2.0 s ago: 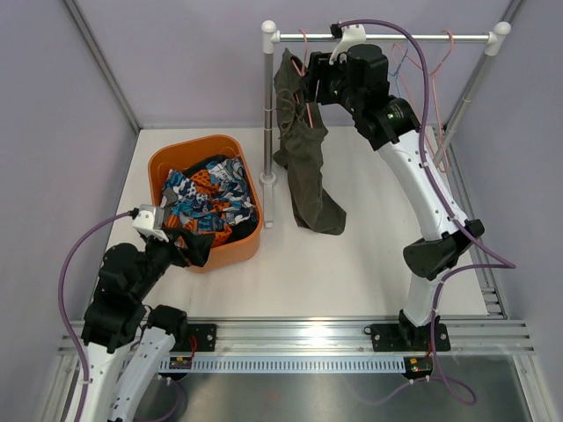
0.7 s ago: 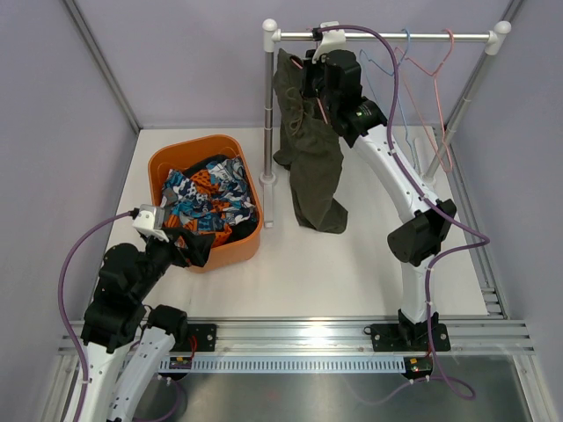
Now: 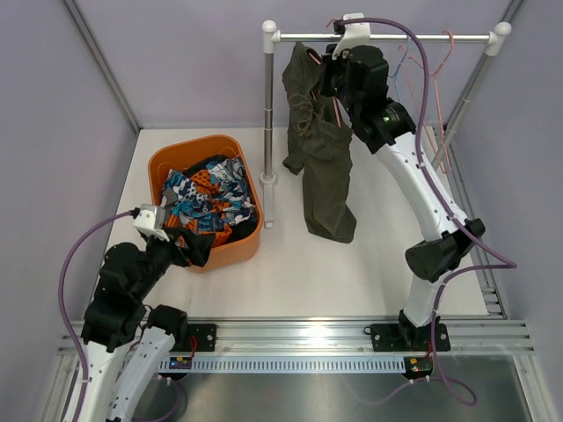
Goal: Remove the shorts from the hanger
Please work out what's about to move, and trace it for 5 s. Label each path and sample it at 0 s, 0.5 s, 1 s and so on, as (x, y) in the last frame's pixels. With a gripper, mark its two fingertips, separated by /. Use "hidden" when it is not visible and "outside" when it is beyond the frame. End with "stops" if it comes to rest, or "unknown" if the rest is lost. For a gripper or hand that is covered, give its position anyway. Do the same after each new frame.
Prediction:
olive green shorts: (321, 144) (346, 195) (360, 228) (365, 242) (367, 249) (368, 250) (366, 247) (359, 237) (359, 249) (360, 286) (294, 214)
pink wire hanger: (328, 81) (360, 127) (379, 175) (383, 189) (388, 196) (388, 197) (384, 195) (371, 195) (372, 194) (371, 185) (374, 170)
robot's left gripper: (184, 228)/(214, 233) (192, 216)/(220, 220) (278, 173)/(309, 187) (321, 165)/(356, 176) (331, 163)/(366, 172) (338, 163)/(354, 167) (331, 159)/(333, 160) (309, 142)/(312, 142) (312, 155)/(314, 155) (350, 261)/(351, 264) (277, 154)/(280, 156)
robot's right gripper: (322, 68)/(322, 68) (352, 113)/(352, 113) (367, 156)/(367, 156) (372, 170)/(372, 170) (374, 176)/(374, 176) (376, 178)/(376, 178) (373, 179)/(373, 179) (372, 180)/(372, 180) (376, 178)/(376, 178) (366, 157)/(366, 157) (373, 142)/(373, 142)

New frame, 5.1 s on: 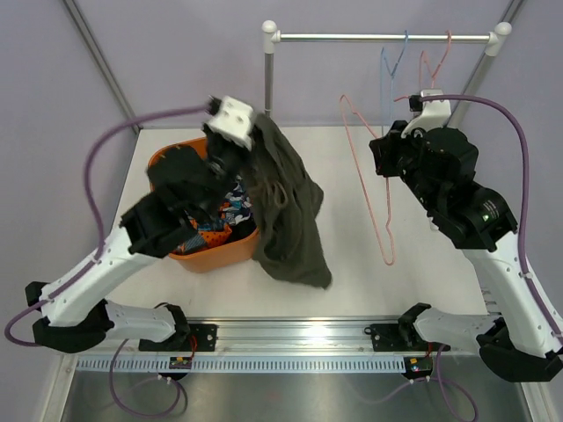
olive green shorts: (285, 204) (210, 114) (212, 177) (209, 197) stops
pink wire hanger: (374, 168) (384, 174) (383, 178) (379, 180) (371, 181) (369, 179) (369, 163) (367, 112) (350, 93) (347, 95) (352, 97)
robot's left gripper: (257, 120)/(260, 121) (173, 51)/(176, 51) (179, 111)/(181, 111) (188, 190)/(202, 179) (199, 159)/(223, 150) (242, 182)/(268, 190) (224, 182)/(254, 193) (207, 191)/(239, 201) stops
robot's right gripper: (374, 142)/(374, 142) (386, 148)/(386, 148) (383, 152)/(383, 152) (379, 153)/(379, 153) (368, 154)/(368, 154) (364, 151)/(364, 151) (366, 135)/(366, 135) (366, 79)/(366, 79) (345, 68)/(345, 68) (340, 75)/(340, 75) (331, 79)/(358, 78)

